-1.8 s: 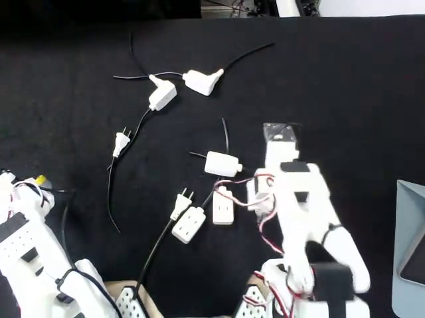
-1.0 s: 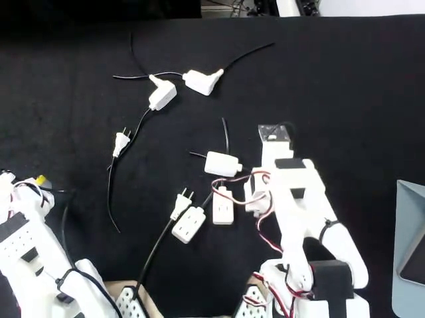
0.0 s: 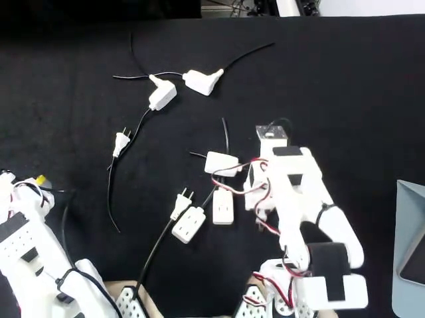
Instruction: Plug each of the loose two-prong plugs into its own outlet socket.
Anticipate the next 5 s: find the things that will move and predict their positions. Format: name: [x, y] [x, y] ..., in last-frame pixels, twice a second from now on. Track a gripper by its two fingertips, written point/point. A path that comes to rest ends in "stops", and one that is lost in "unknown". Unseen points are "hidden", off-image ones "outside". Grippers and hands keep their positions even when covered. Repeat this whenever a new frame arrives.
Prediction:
white two-prong plug: hidden hidden hidden [194, 162] [186, 171] [185, 176] [180, 182] hidden [226, 149] [250, 141] [261, 140]
left gripper: [42, 177]/[16, 185] [46, 176]/[19, 183] [96, 157]/[65, 160] [149, 152]/[113, 148] [173, 166]/[136, 156] [168, 158]/[126, 159] [173, 156]/[132, 158] [185, 167]/[143, 168] [175, 207]/[138, 192] [202, 230]/[174, 209] [202, 234]/[178, 213]
right gripper: [260, 229]/[269, 227] [261, 221]/[270, 219] [233, 161]/[242, 158] [189, 167]/[199, 163] [183, 177]/[192, 172] [180, 180]/[191, 176] [174, 186]/[185, 181] [181, 185]/[191, 180] [222, 154]/[232, 152] [244, 146]/[255, 145] [255, 144]/[265, 144]

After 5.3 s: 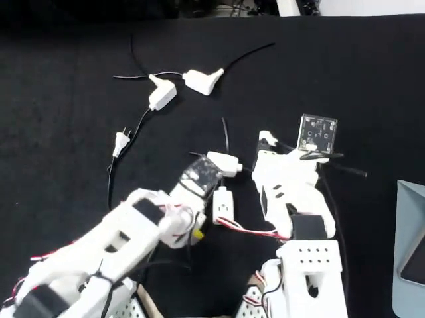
left gripper: [203, 237]/[181, 215] [183, 202]/[161, 188] [169, 187]/[144, 179] [167, 191]/[141, 183] [166, 199]/[143, 187] [161, 198]/[140, 187] [162, 199]/[139, 188] [161, 202]/[138, 189] [162, 205]/[137, 191] [157, 204]/[135, 191] [147, 194]/[124, 185]

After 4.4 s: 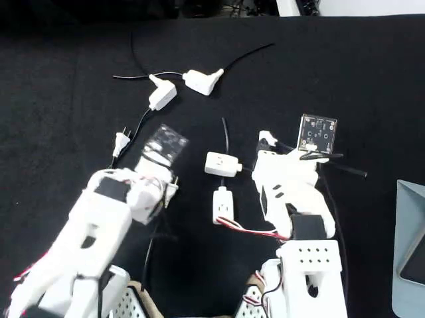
white two-prong plug: [267, 139] [264, 139] [261, 139] [238, 149] [215, 161] [222, 158] [222, 158] [222, 159] [205, 164] [176, 172] [147, 180]
white outlet socket: hidden hidden [131, 199] [131, 199] [131, 199] [131, 197] [133, 191] [142, 196] [144, 200] [139, 197] [133, 194]
left gripper: [159, 206]/[137, 192] [149, 196]/[126, 186] [139, 186]/[114, 179] [137, 188]/[110, 182] [146, 199]/[116, 192] [148, 199]/[121, 191] [146, 191]/[123, 184] [158, 200]/[134, 189] [148, 198]/[120, 188] [118, 180]/[89, 177] [89, 163]/[57, 166]
right gripper: [261, 142]/[271, 144] [258, 143]/[268, 144] [255, 143]/[265, 144] [233, 154]/[243, 153] [211, 166]/[221, 163] [217, 162]/[227, 161] [218, 162]/[228, 160] [218, 162]/[228, 161] [201, 168]/[210, 166] [173, 177]/[181, 173] [145, 186]/[152, 180]

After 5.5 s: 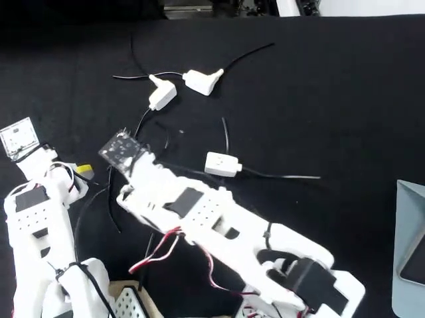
white two-prong plug: [127, 191] [124, 195] hidden hidden hidden hidden hidden hidden [182, 120] stops
white outlet socket: [133, 194] [132, 196] hidden hidden hidden hidden hidden [187, 121] stops
white socket with inserted plug: [202, 81] [202, 81] [202, 81] [202, 81] [202, 81] [202, 81] [206, 66] stops
left gripper: [91, 167]/[60, 172] [90, 166]/[60, 172] [88, 167]/[58, 172] [85, 167]/[56, 173] [85, 167]/[55, 173] [84, 167]/[54, 173] [82, 170]/[53, 176] [77, 171]/[47, 179] stops
right gripper: [124, 196]/[131, 190] [122, 199]/[129, 193] [123, 201]/[130, 195] [123, 202]/[131, 197] [139, 178]/[147, 172] [159, 147]/[167, 142] [165, 125]/[177, 118] [137, 140]/[153, 130] [116, 148]/[131, 139] [115, 151]/[128, 142] [118, 148]/[126, 143]

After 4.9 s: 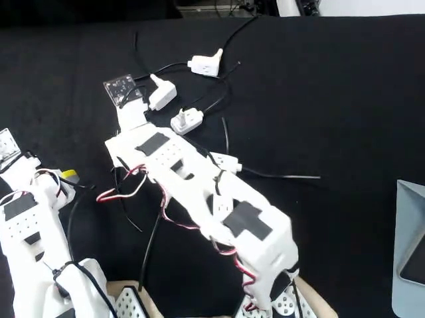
white two-prong plug: hidden hidden hidden hidden [219, 145] [244, 158] hidden hidden hidden [284, 192] [286, 200]
right gripper: [118, 148]/[126, 143] [121, 147]/[129, 142] [124, 146]/[132, 141] [154, 143]/[163, 139] [214, 150]/[224, 147] [242, 163]/[252, 161] [246, 161]/[255, 159] [250, 159]/[259, 156] [268, 171]/[276, 171] [286, 185]/[293, 187] [292, 199]/[293, 190]

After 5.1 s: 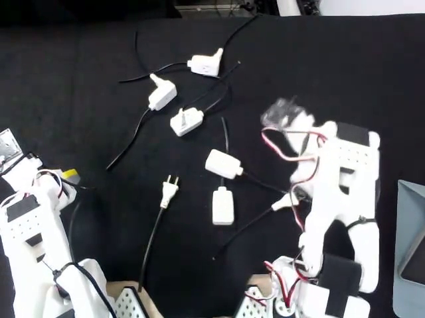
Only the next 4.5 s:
white two-prong plug: [169, 191] [169, 191] [169, 191] [169, 191] [162, 191] [155, 190] stops
white outlet socket: [224, 164] [224, 164] [235, 158] [236, 158] hidden hidden hidden hidden hidden hidden
white outlet socket: [223, 206] [223, 206] [219, 204] [210, 189] [205, 168] [205, 158] stops
right gripper: [293, 202]/[294, 191] [283, 207]/[288, 195] [276, 209]/[282, 199] [262, 201]/[269, 193] [245, 197]/[253, 190] [234, 203]/[243, 197] [233, 210]/[244, 204] [234, 209]/[245, 203] stops

